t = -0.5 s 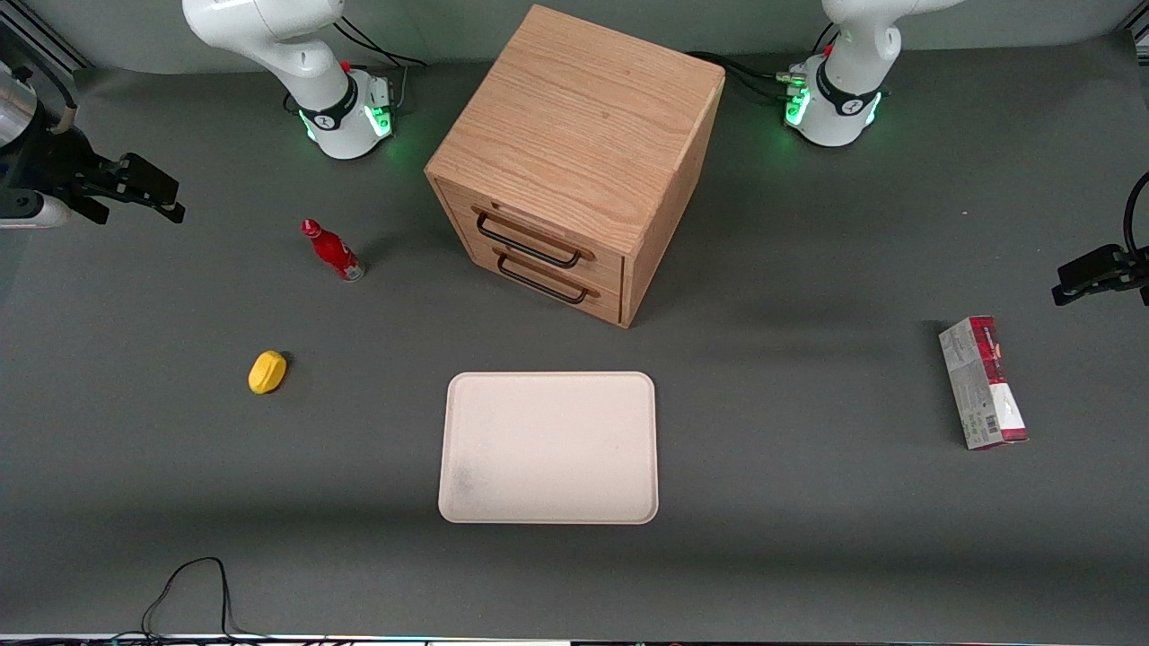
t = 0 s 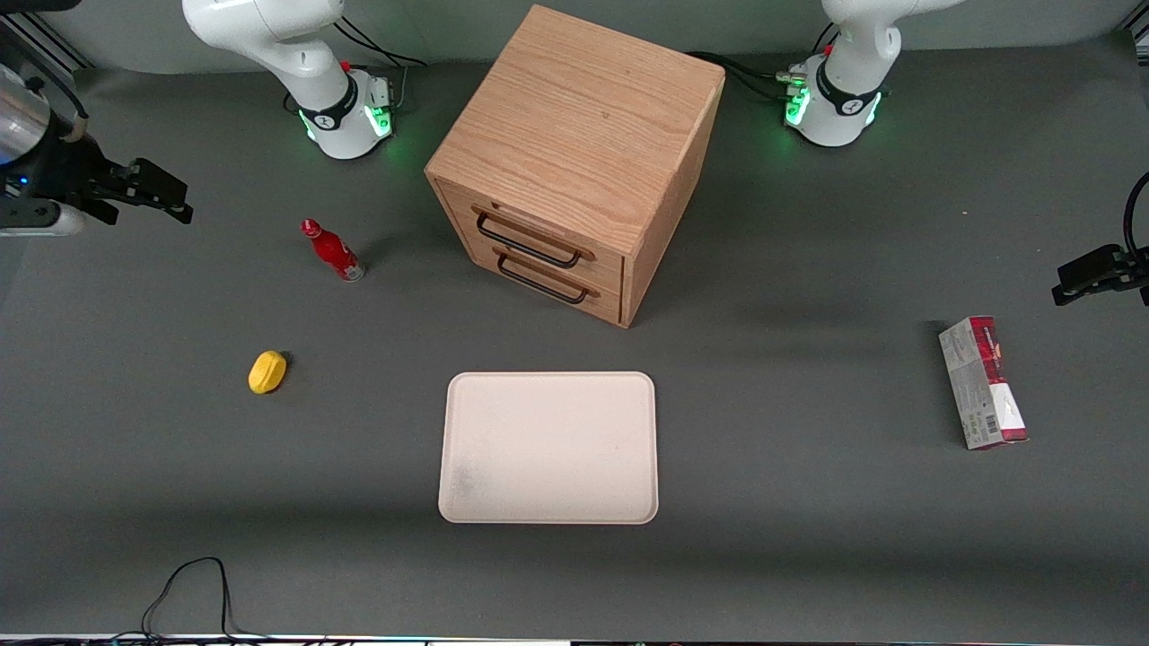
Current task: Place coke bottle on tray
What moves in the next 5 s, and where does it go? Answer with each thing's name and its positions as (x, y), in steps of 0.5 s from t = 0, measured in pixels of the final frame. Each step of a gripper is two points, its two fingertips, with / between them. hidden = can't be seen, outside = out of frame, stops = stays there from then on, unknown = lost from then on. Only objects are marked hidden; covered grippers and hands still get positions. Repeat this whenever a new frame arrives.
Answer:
red coke bottle: (334, 251) (334, 251) (334, 251) (332, 254) (328, 260) (324, 265) (321, 290) (317, 327) (313, 364) (406, 438) (456, 473)
gripper: (119, 219)/(187, 218) (208, 224)/(263, 222) (267, 241)/(315, 239) (290, 237)/(335, 234) (301, 238)/(329, 237) (306, 241)/(322, 240) (262, 272)/(280, 272) (217, 313)/(240, 313) (240, 339)/(266, 337) (391, 430)/(413, 428) (427, 459)/(447, 457)

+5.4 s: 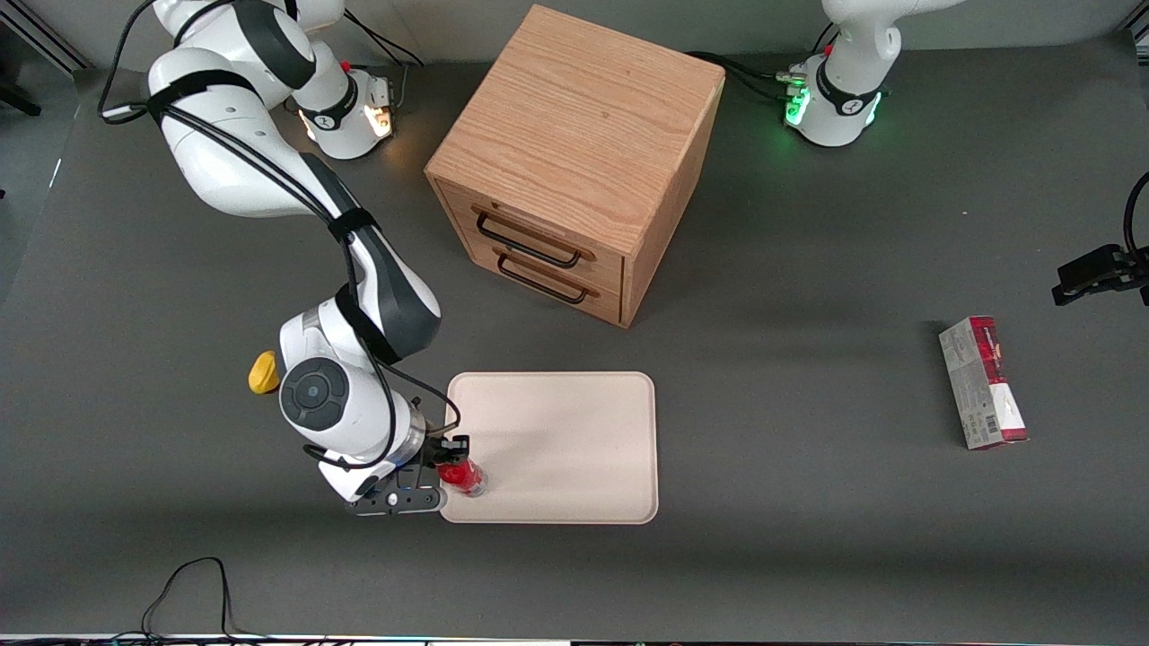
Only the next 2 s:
gripper: (435, 462)/(455, 461) (401, 470)/(459, 466) (254, 401)/(322, 402) (128, 254)/(193, 258) (130, 247)/(195, 248)

